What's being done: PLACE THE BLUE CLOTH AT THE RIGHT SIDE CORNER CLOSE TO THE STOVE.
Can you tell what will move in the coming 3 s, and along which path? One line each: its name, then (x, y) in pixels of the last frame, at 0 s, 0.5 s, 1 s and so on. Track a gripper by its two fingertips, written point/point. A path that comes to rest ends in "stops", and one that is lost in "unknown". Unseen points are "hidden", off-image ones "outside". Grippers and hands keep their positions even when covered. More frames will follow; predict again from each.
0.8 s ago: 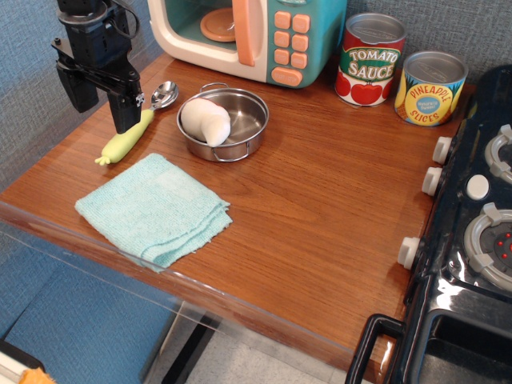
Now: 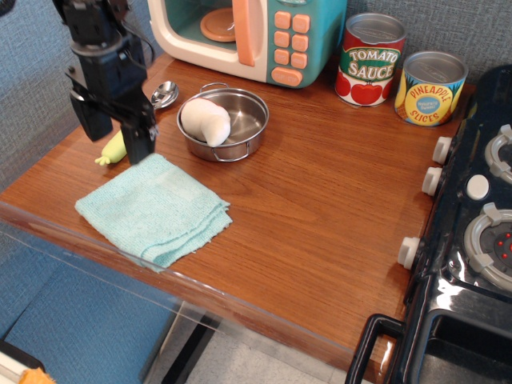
light blue cloth: (154, 211) (154, 211) (154, 211) (223, 227) (318, 280) stops
black robot gripper: (99, 137)/(141, 161) (110, 178)/(148, 204) (118, 202)/(154, 230) (182, 216)/(225, 245) (270, 261)/(322, 297) (275, 242)/(332, 276) (278, 230)/(338, 263)

